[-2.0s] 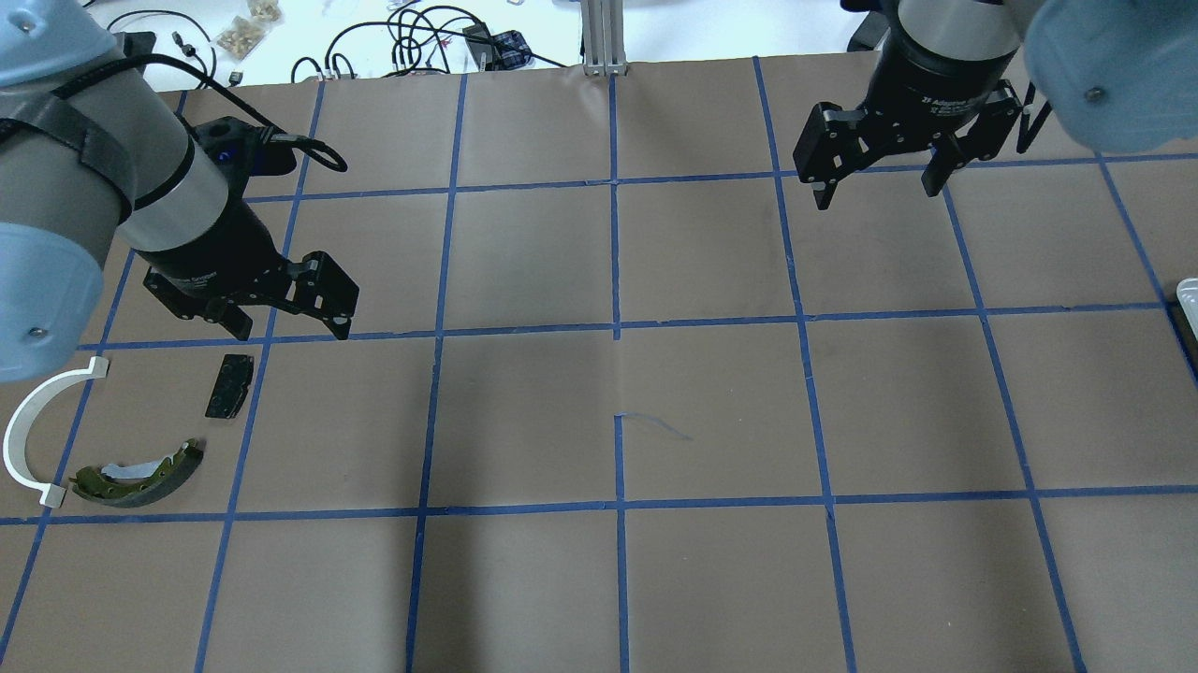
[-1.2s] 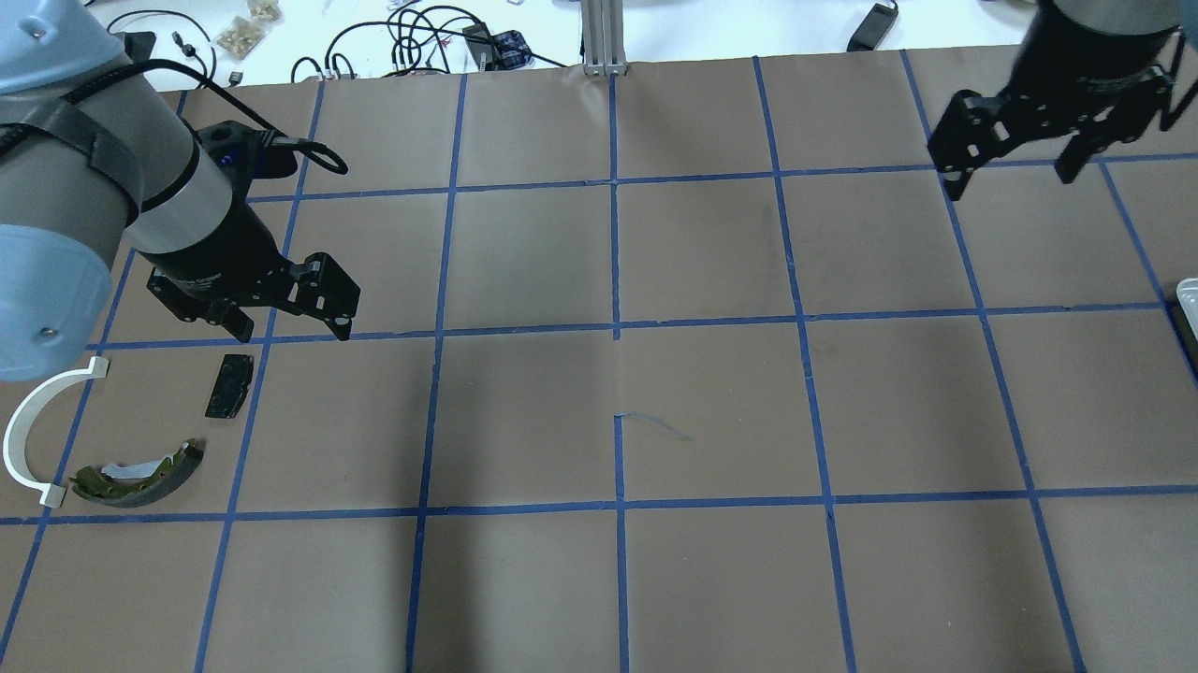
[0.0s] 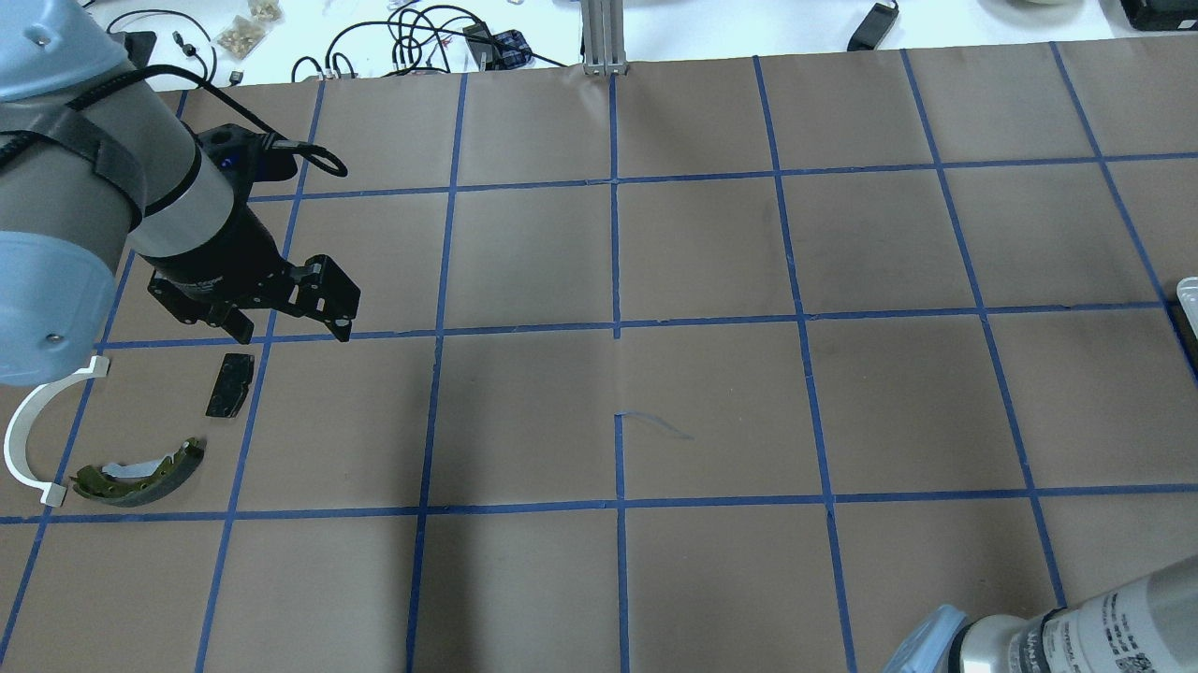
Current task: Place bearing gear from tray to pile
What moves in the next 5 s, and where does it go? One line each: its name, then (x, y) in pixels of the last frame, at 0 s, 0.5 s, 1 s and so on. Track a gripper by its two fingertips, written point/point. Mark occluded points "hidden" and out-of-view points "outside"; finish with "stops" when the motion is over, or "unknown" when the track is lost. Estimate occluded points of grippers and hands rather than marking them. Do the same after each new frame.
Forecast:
small black bearing gear: hidden hidden hidden hidden hidden hidden hidden (938, 236) (803, 265) (629, 335) (553, 384)
robot's right gripper: outside outside outside outside outside outside outside (1058, 236)/(1077, 233) (773, 262)/(792, 259) (592, 355)/(610, 351) (553, 381)/(587, 375)

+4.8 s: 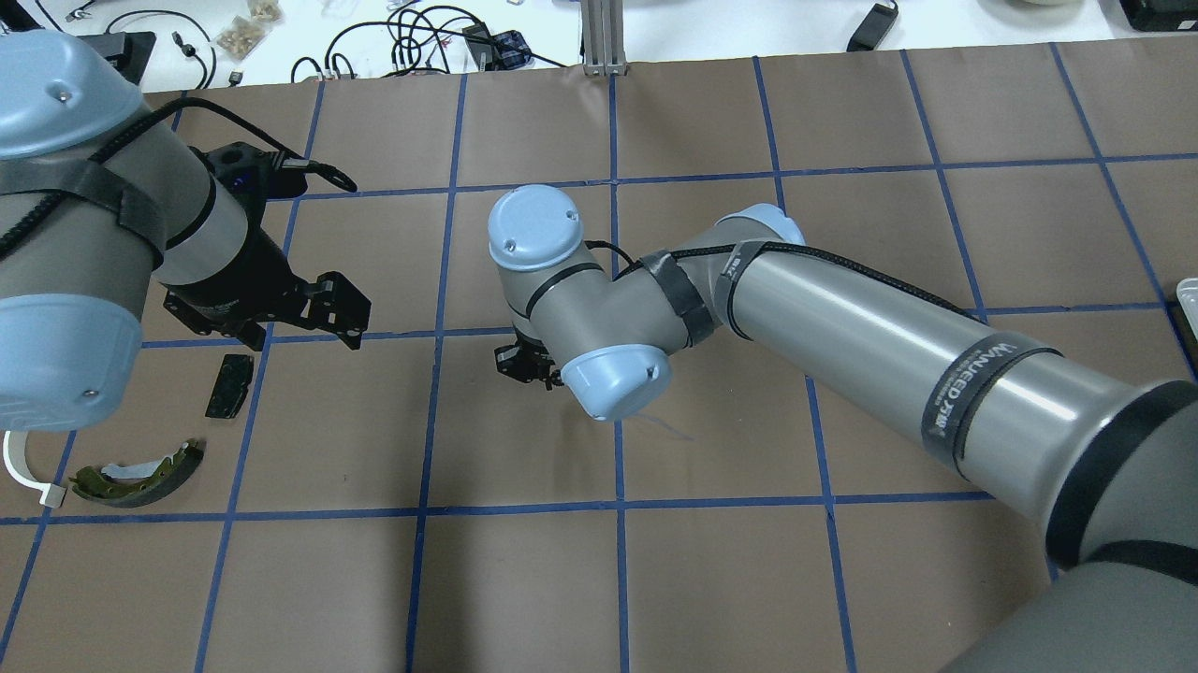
small black bearing gear: (552, 383) (554, 385) (554, 385) (554, 385) (554, 385) (554, 385) (554, 385) (554, 385) (554, 385) (550, 385) (456, 356)
robot's left gripper: (269, 343)/(357, 341) (270, 343)/(357, 342) (292, 358)/(376, 357) (386, 355)/(465, 360) (472, 370)/(543, 379) (499, 374)/(565, 383) (511, 372)/(571, 381) (525, 376)/(563, 382) (527, 377)/(563, 383) (532, 380)/(561, 384) (535, 359)/(552, 362)
robot's right gripper: (559, 387)/(579, 383) (585, 333)/(647, 321) (846, 251)/(904, 217) (1145, 274)/(1183, 223) outside outside outside outside outside outside outside

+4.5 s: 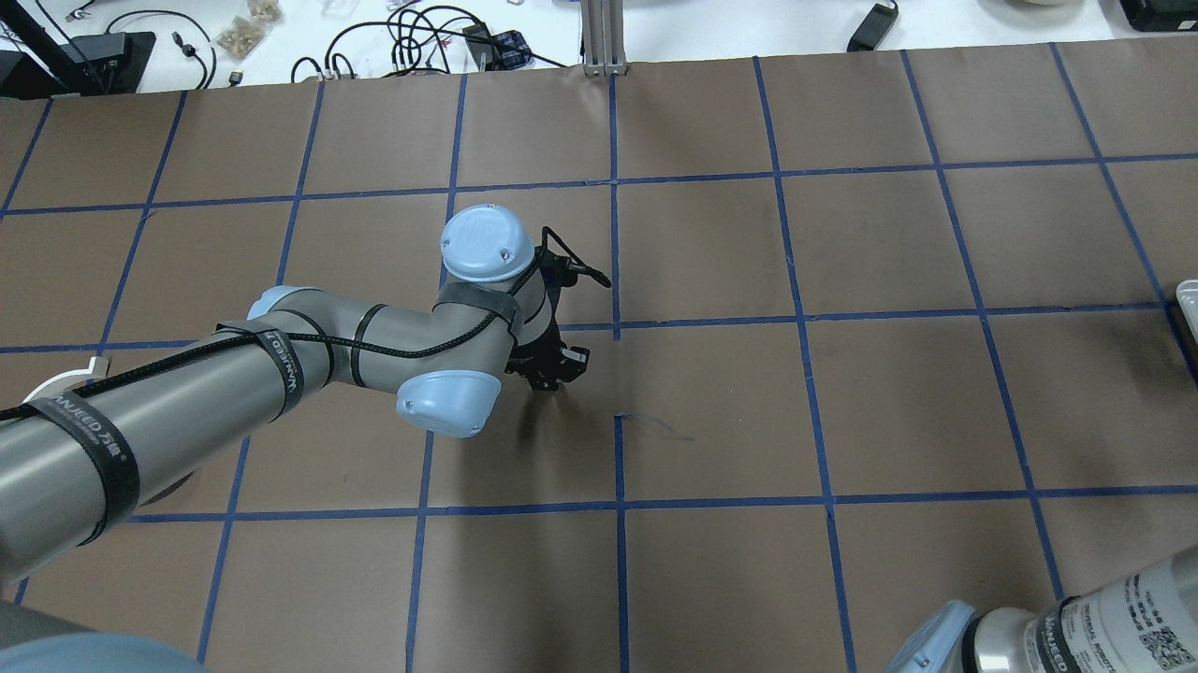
small black bearing gear: (550, 385) (456, 356) (361, 327) (266, 297) (165, 347) (167, 382) (168, 394) (167, 401) stops
small black bearing gear: hidden hidden hidden (820, 293) (633, 376) (562, 411) stops
robot's left gripper: (532, 380)/(561, 384) (535, 359)/(552, 362) (436, 292)/(454, 294) (261, 295)/(280, 297) (157, 343)/(175, 344) (164, 378)/(182, 380) (170, 390)/(187, 392) (161, 398)/(178, 398) (154, 396)/(187, 398) (143, 368)/(211, 366) (203, 310)/(274, 309)
robot's right gripper: outside outside (1015, 260)/(1026, 248) (816, 295)/(833, 288) (633, 375)/(651, 372) (562, 405)/(591, 401) (607, 323)/(676, 320) (731, 224)/(813, 225) (765, 204)/(863, 205) (771, 201)/(870, 201) (772, 198)/(871, 199)

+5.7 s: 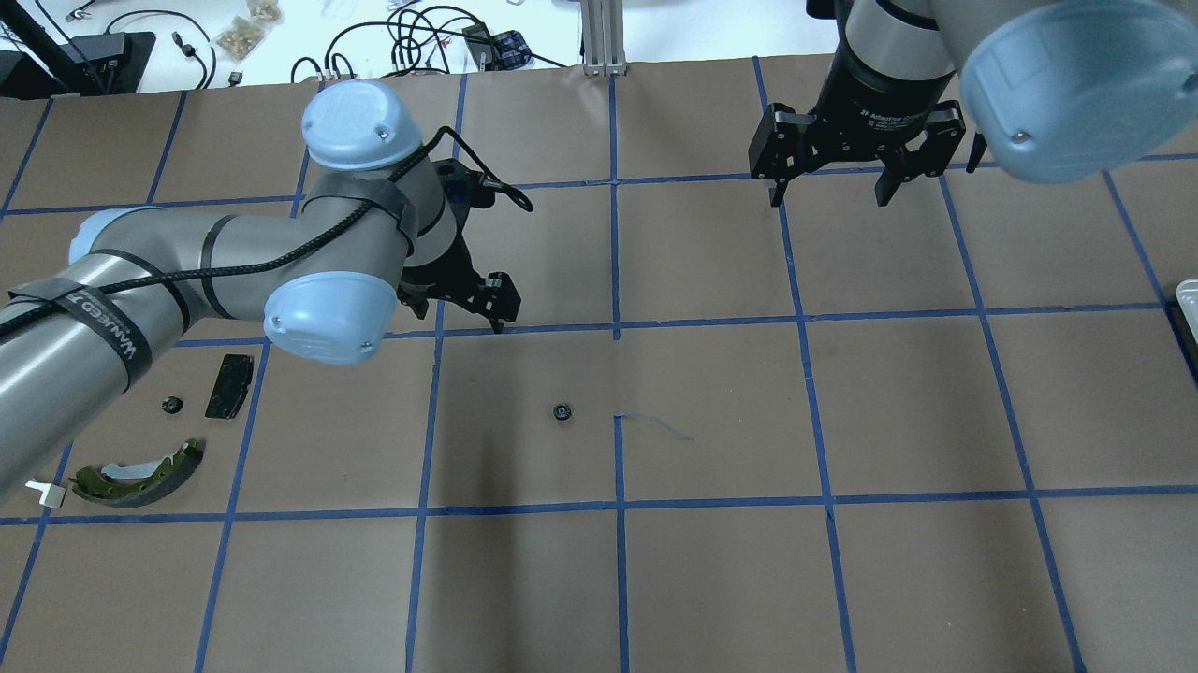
small black bearing gear: (562, 411) (562, 411) (562, 411) (562, 411) (562, 411) (558, 411) (556, 409) (412, 363) (268, 317) (168, 333) (155, 382)
robot's left gripper: (425, 313)/(495, 326) (483, 354)/(551, 366) (513, 369)/(578, 381) (526, 386)/(585, 399) (532, 394)/(584, 406) (546, 402)/(573, 408) (548, 392)/(563, 395) (465, 325)/(480, 329) (270, 296)/(285, 300) (150, 335)/(165, 337) (146, 377)/(161, 379)

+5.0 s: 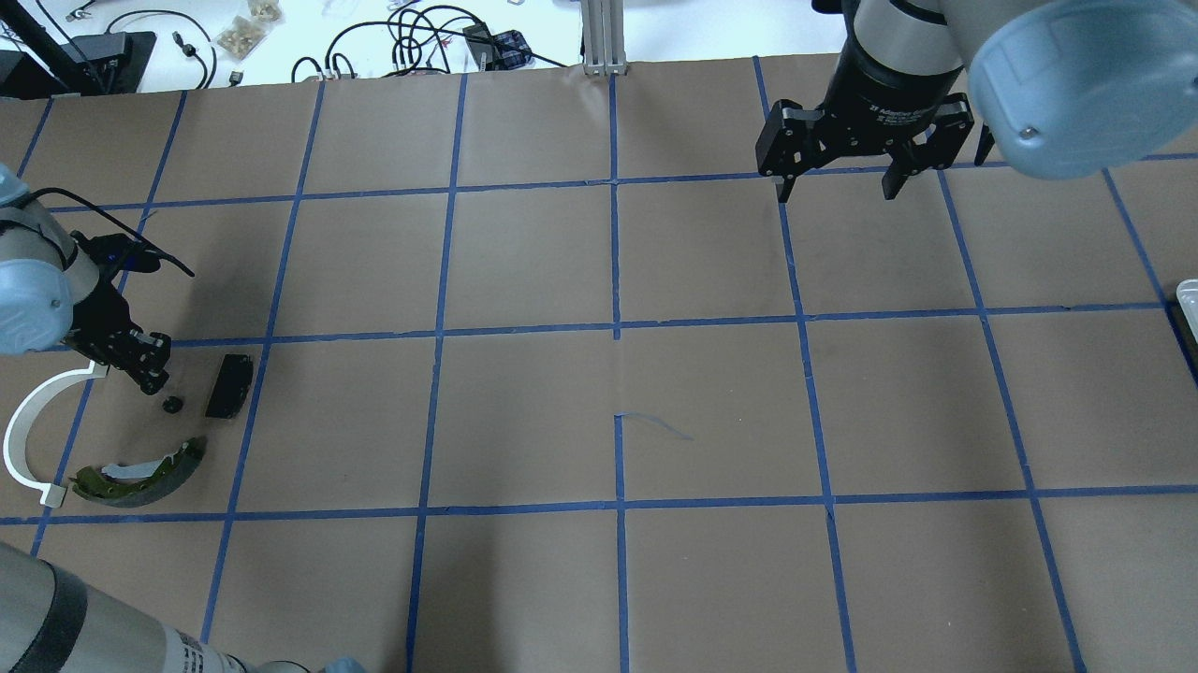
small black bearing gear: (153, 387) (153, 394) (153, 401) (152, 406) stops
robot's left gripper: (148, 379)/(162, 381) (153, 391)/(167, 393) (140, 397)/(154, 399) (143, 402)/(157, 404) (130, 396)/(169, 402) (79, 343)/(142, 353) (106, 268)/(175, 277) (195, 240)/(273, 242) (281, 247)/(367, 250) (286, 257)/(379, 262) (265, 264)/(358, 270)
robot's right gripper: (787, 196)/(887, 192) (789, 196)/(887, 191) (788, 194)/(887, 190) (792, 193)/(891, 190) (793, 193)/(893, 190) (793, 194)/(892, 190) (793, 193)/(892, 190) (795, 191)/(895, 188) (823, 186)/(928, 184) (841, 191)/(949, 179) (847, 207)/(951, 191)

